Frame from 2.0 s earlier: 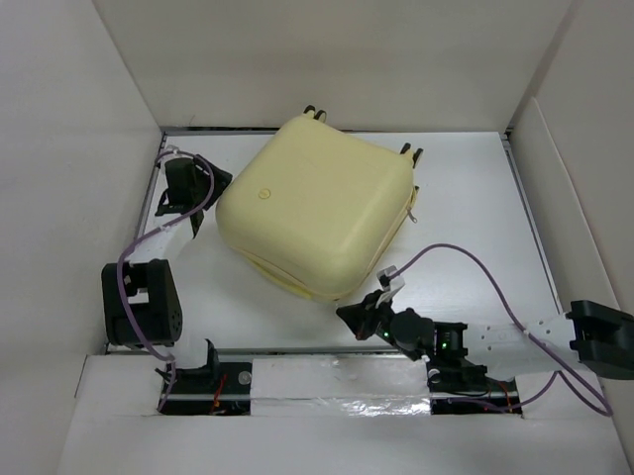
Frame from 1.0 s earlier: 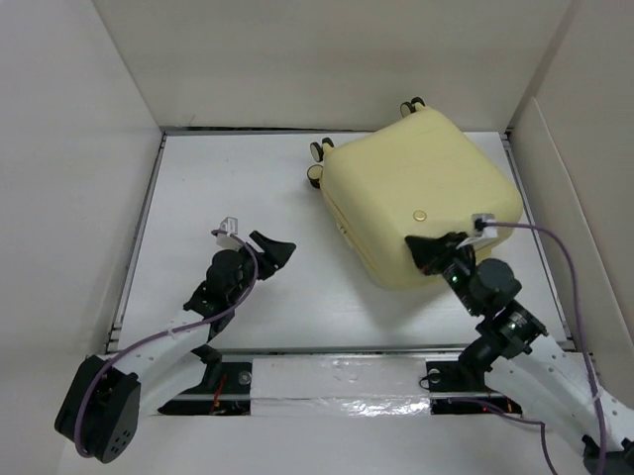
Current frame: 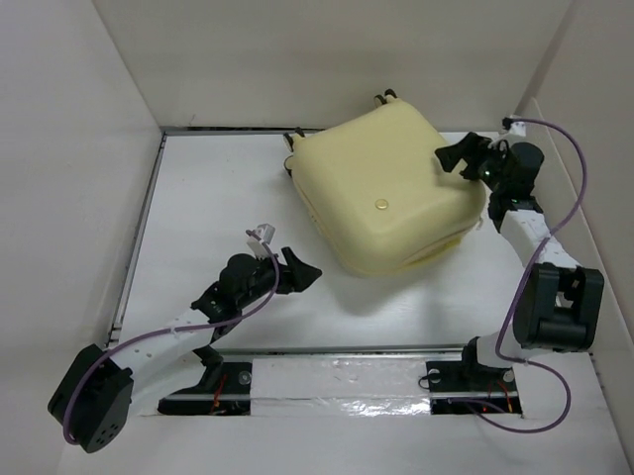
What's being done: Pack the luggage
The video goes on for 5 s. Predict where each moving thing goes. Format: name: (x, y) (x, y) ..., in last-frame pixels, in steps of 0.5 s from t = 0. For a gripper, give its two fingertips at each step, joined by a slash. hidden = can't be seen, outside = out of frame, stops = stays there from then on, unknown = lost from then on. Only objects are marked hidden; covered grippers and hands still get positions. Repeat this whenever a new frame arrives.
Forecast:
pale yellow suitcase: (385, 188) (325, 187) (325, 187) (324, 186) (322, 185) (318, 182) (322, 180) stops
robot's left gripper: (301, 270)/(317, 270) (296, 269)/(312, 268) (291, 266)/(307, 265) (291, 266)/(306, 265) (291, 265)/(305, 264) (296, 255)/(309, 254) (315, 243)/(327, 242) (288, 259)/(298, 257) (292, 262)/(309, 256) (300, 256)/(309, 252) (302, 253)/(308, 249)
robot's right gripper: (433, 151)/(457, 156) (407, 176)/(426, 178) (410, 251)/(419, 251) (402, 235)/(410, 233) (400, 232)/(400, 232) (386, 240)/(386, 240) (372, 259)/(372, 259) (374, 258)/(374, 258) (374, 260)/(374, 260) (374, 261)/(374, 261) (360, 261)/(360, 261)

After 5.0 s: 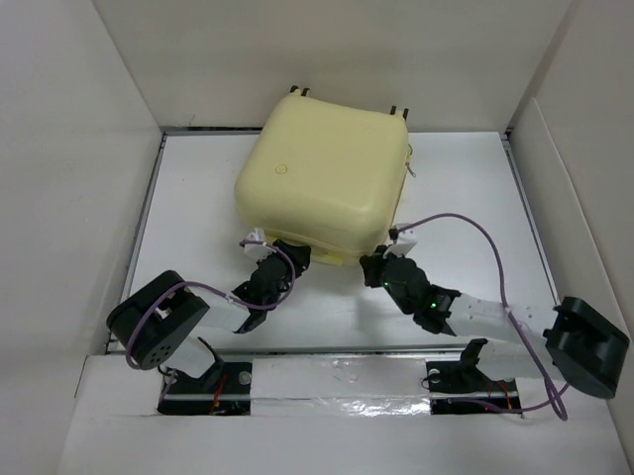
pale yellow suitcase: (325, 178) (327, 177) (330, 181) (333, 181) (339, 182) (351, 190) (357, 196) (357, 196) (350, 194) (333, 190) (324, 189)
robot's left gripper: (301, 252)/(307, 248) (288, 246)/(293, 242) (297, 255)/(302, 252) (298, 256)/(303, 254) (301, 253)/(305, 251) (343, 281)/(359, 281) (262, 249)/(271, 245) (222, 212)/(229, 203) (253, 226)/(260, 220) (264, 243)/(272, 239) (277, 263)/(287, 259)
robot's right gripper: (358, 260)/(358, 260) (340, 267)/(340, 267) (365, 267)/(365, 267) (346, 274)/(346, 274) (314, 260)/(314, 260) (383, 250)/(383, 250) (377, 276)/(383, 274) (446, 180)/(474, 192) (426, 183)/(449, 196) (393, 152)/(415, 158) (396, 137)/(414, 140)

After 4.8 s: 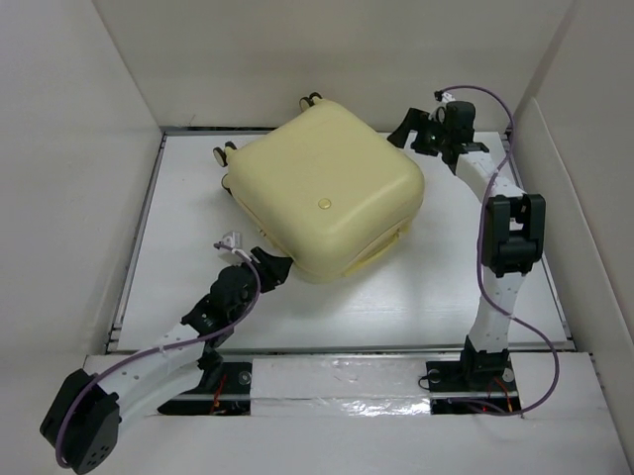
pale yellow suitcase: (324, 189) (324, 189) (324, 189) (324, 189) (324, 189) (324, 189) (324, 189) (325, 188) (331, 186) (341, 186) (347, 197)
robot's left gripper: (278, 261)/(287, 258) (272, 257)/(281, 253) (270, 258)/(279, 255) (272, 265)/(281, 263) (272, 268)/(280, 266) (272, 268)/(280, 266) (277, 269)/(284, 267) (290, 264)/(296, 263) (301, 262)/(306, 262) (294, 253)/(312, 250) (228, 170)/(241, 153)
robot's right gripper: (387, 139)/(409, 144) (420, 195)/(420, 195) (398, 238)/(407, 234) (394, 227)/(402, 223) (395, 228)/(403, 224) (396, 234)/(403, 231) (392, 233)/(396, 230) (370, 247)/(370, 247) (329, 283)/(329, 283) (328, 271)/(328, 271) (325, 306)/(325, 306)

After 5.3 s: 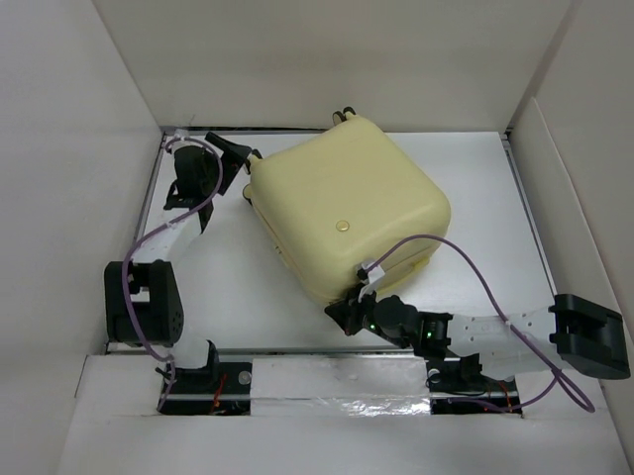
pale yellow suitcase: (347, 208) (341, 208) (335, 208) (325, 205) (308, 196) (317, 195) (324, 201) (324, 201) (316, 205) (314, 203) (329, 197)
robot's left gripper: (233, 169)/(247, 149) (250, 168)/(259, 148) (262, 157)/(267, 141) (216, 189)/(219, 174) (204, 215)/(207, 203) (239, 227)/(246, 219) (235, 227)/(241, 218) (227, 220)/(233, 209) (223, 234)/(228, 221) (223, 228)/(228, 216) (222, 224)/(225, 215)
robot's right gripper: (324, 309)/(324, 309) (324, 309)/(324, 309) (323, 308)/(323, 308) (356, 289)/(356, 289) (365, 262)/(365, 262) (403, 236)/(403, 236) (396, 257)/(396, 257) (399, 259)/(399, 259) (384, 269)/(384, 269) (398, 250)/(398, 250) (404, 250)/(404, 250)

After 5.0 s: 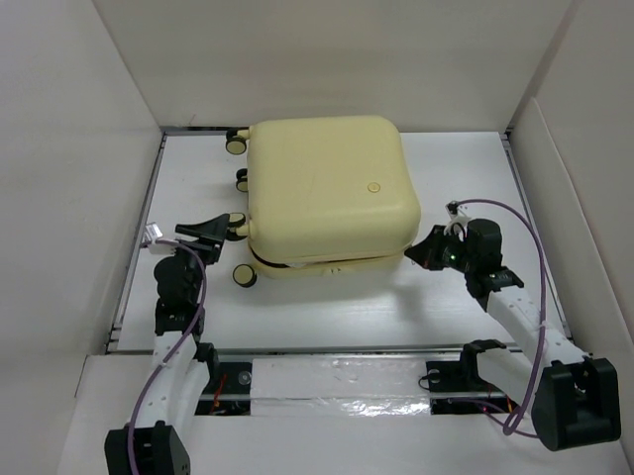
pale yellow suitcase: (329, 197) (328, 196) (326, 196) (325, 195) (326, 191) (338, 184) (363, 178) stops
robot's left gripper: (222, 224)/(225, 215) (225, 218)/(225, 218) (245, 176)/(246, 176) (356, 262)/(363, 265) (338, 273)/(350, 276) (348, 261)/(359, 262) (260, 226)/(277, 215) (255, 218)/(268, 208) (268, 198)/(273, 194) (263, 198)/(272, 190) (252, 176)/(268, 159)
robot's right gripper: (404, 250)/(404, 250) (406, 249)/(406, 249) (401, 249)/(401, 249) (402, 247)/(402, 247) (399, 256)/(399, 256) (368, 267)/(368, 267) (390, 262)/(390, 262) (388, 265)/(388, 265) stops

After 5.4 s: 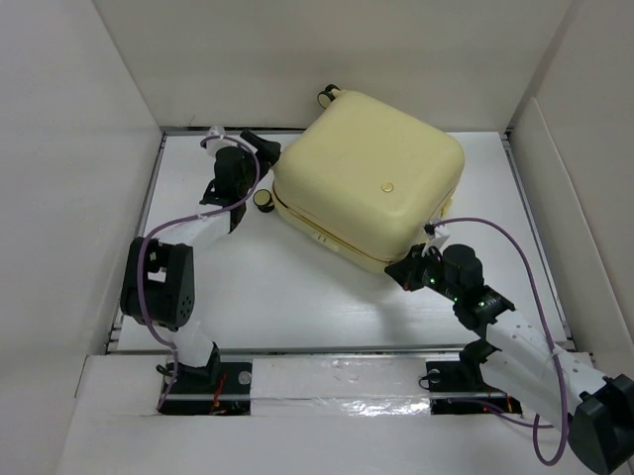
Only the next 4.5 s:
pale yellow suitcase: (367, 180) (367, 180) (365, 183) (353, 185) (334, 186) (327, 187) (336, 185) (343, 183) (357, 178) (375, 173)
robot's left gripper: (260, 163)/(276, 145) (264, 159)/(279, 143) (264, 148)/(269, 137) (239, 168)/(244, 160) (209, 199)/(213, 189) (206, 202)/(210, 193) (223, 208)/(229, 199) (264, 218)/(273, 213) (310, 223)/(319, 222) (339, 215)/(350, 214)
robot's right gripper: (384, 268)/(384, 268) (383, 269)/(383, 269) (382, 270)/(382, 270) (407, 248)/(407, 248) (369, 269)/(369, 269) (347, 257)/(347, 257) (344, 243)/(344, 243) (309, 265)/(309, 265) (336, 268)/(336, 268) (354, 263)/(354, 263)

